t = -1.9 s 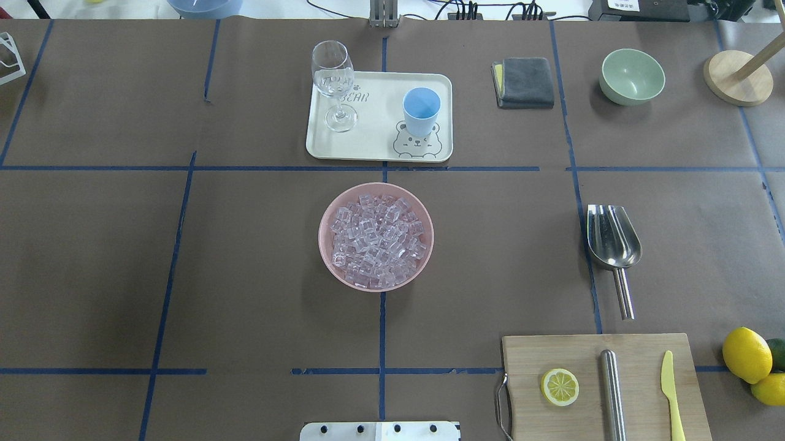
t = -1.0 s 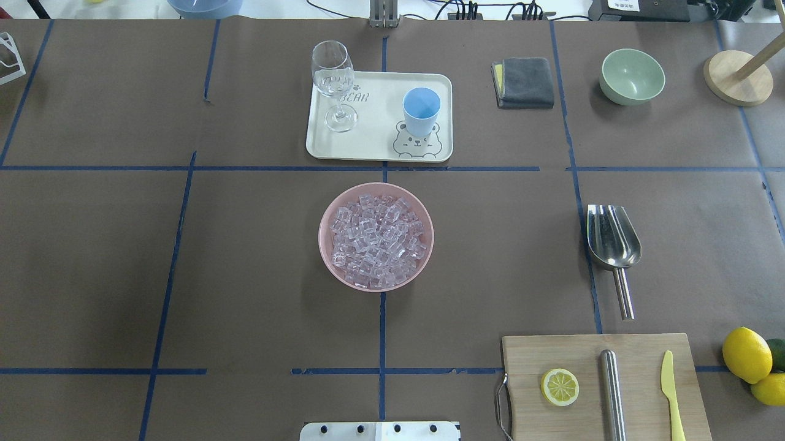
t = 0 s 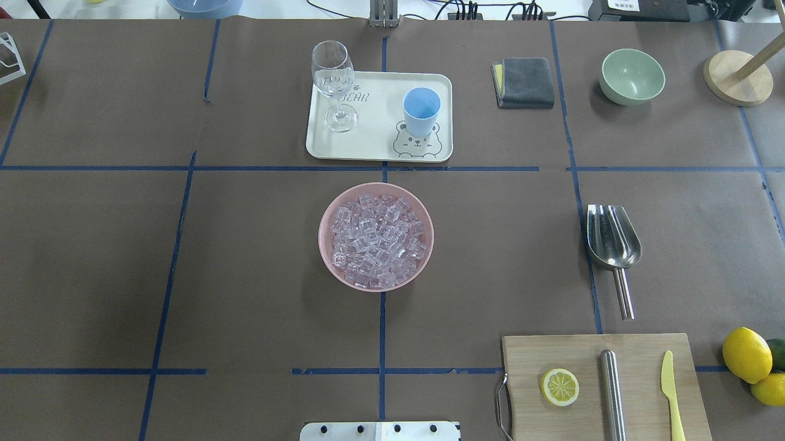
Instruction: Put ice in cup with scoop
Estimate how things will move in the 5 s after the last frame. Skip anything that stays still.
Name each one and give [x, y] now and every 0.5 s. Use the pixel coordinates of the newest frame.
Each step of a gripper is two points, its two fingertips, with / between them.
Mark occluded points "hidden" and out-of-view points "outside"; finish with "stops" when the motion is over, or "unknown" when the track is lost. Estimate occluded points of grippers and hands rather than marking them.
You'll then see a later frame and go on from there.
robot's left gripper: outside outside outside outside outside/[23, 94] [29, 57]/[57, 92] [86, 84]/[106, 122] [173, 138]/[180, 179] [226, 177]/[228, 220] [265, 205]/[264, 249] [286, 212]/[286, 256]
robot's right gripper: outside outside outside outside outside outside outside outside outside [743, 169]/outside [657, 167]/[704, 166]

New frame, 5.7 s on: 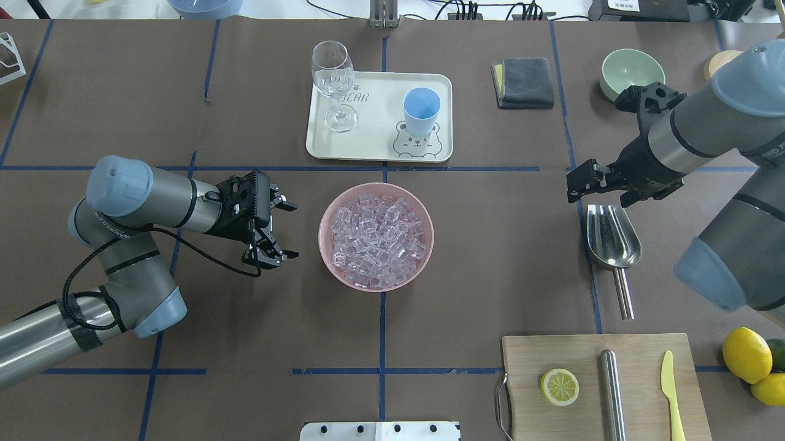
metal ice scoop: [614, 251] [614, 251] [614, 251] [614, 251] [614, 251] [614, 251] [614, 251] [608, 249] [588, 238] [558, 223] [520, 211]
robot's left gripper: [296, 210]/[296, 254] [318, 219]/[320, 263] [327, 220]/[330, 264] stops
robot's right gripper: [571, 199]/[619, 203] [580, 231]/[630, 237] [569, 248]/[621, 255] [589, 273]/[637, 280] [603, 295]/[646, 300] [602, 309]/[639, 312] [614, 315]/[625, 315] [612, 315]/[623, 315] [610, 301]/[620, 297] [618, 277]/[625, 268] [597, 254]/[603, 243]

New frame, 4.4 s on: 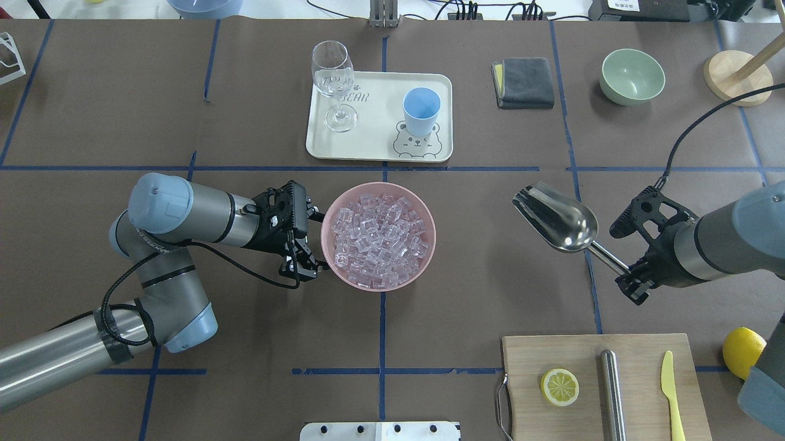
metal ice scoop: [568, 227] [530, 214] [500, 221] [467, 238] [450, 247] hidden hidden hidden hidden hidden hidden
robot's right gripper: [618, 283]/[625, 275] [604, 257]/[609, 246] [586, 265]/[593, 253] [545, 280]/[552, 267] [507, 284]/[514, 271] [508, 279]/[516, 265] [504, 280]/[511, 267] [491, 281]/[498, 268] [475, 274]/[481, 262] [465, 270]/[471, 258] [457, 267]/[463, 256]

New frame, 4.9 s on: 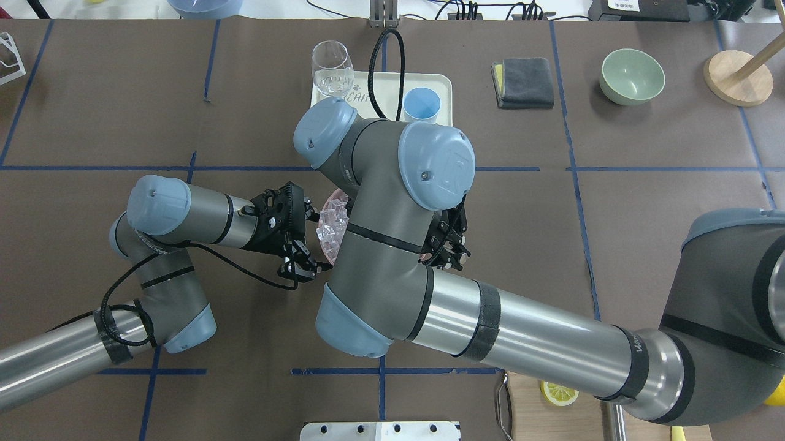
metal ice scoop: hidden [395, 240] [395, 241] [395, 243] [398, 226] [413, 195] [446, 152] [468, 129] [462, 114] [461, 115] hidden
robot's right gripper: [458, 267]/[465, 256] [461, 269]/[466, 259] [471, 278]/[476, 268] [468, 278]/[474, 268] [470, 274]/[476, 263] [479, 255]/[487, 245] [497, 225]/[507, 217] [508, 204]/[519, 198] [503, 182]/[514, 176] [514, 169]/[523, 161] [527, 155]/[536, 145]

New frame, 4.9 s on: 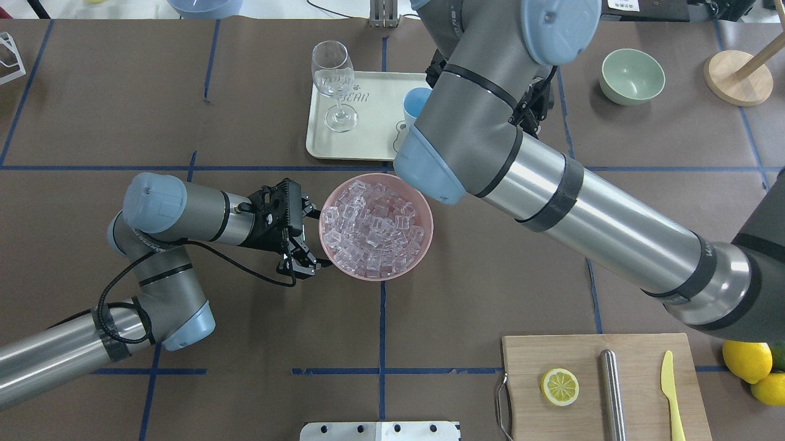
metal ice scoop: hidden hidden hidden hidden hidden hidden hidden [620, 134] [650, 173] [646, 202] [627, 232]
robot's right gripper: [526, 158]/[535, 148] [539, 142]/[547, 132] [528, 129]/[536, 119] [526, 129]/[534, 118] [526, 128]/[534, 118] [545, 122]/[555, 113] [608, 156]/[620, 149] [657, 212]/[670, 208] [673, 246]/[687, 244] [664, 275]/[677, 274] [634, 304]/[646, 304]

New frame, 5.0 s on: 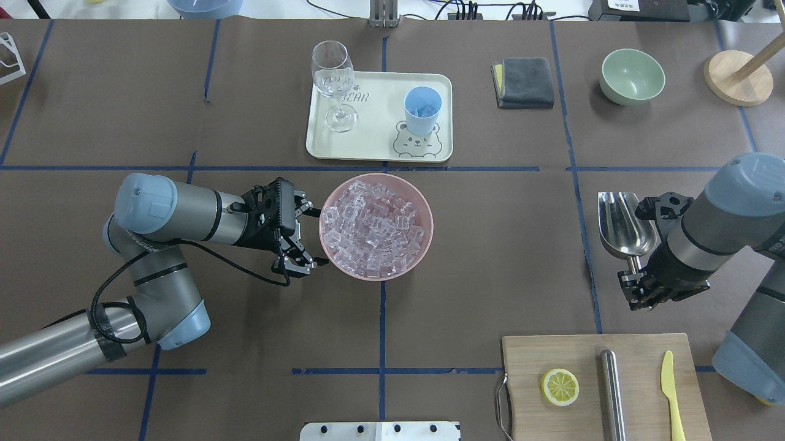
metal ice scoop: [626, 235] [616, 245] [609, 251] stops
robot's left gripper: [324, 215]/[326, 259] [324, 215]/[326, 259] [323, 215]/[326, 260] [323, 215]/[326, 259] [324, 215]/[326, 259] [323, 214]/[325, 258] [319, 213]/[322, 257] [310, 195]/[314, 239] [263, 158]/[272, 199] [160, 107]/[178, 141] [28, 68]/[61, 94]
robot's right gripper: [632, 306]/[644, 306] [617, 318]/[629, 318] [616, 321]/[627, 321] [604, 316]/[625, 316] [586, 290]/[635, 292] [625, 227]/[677, 230] [717, 192]/[769, 184] outside outside outside outside

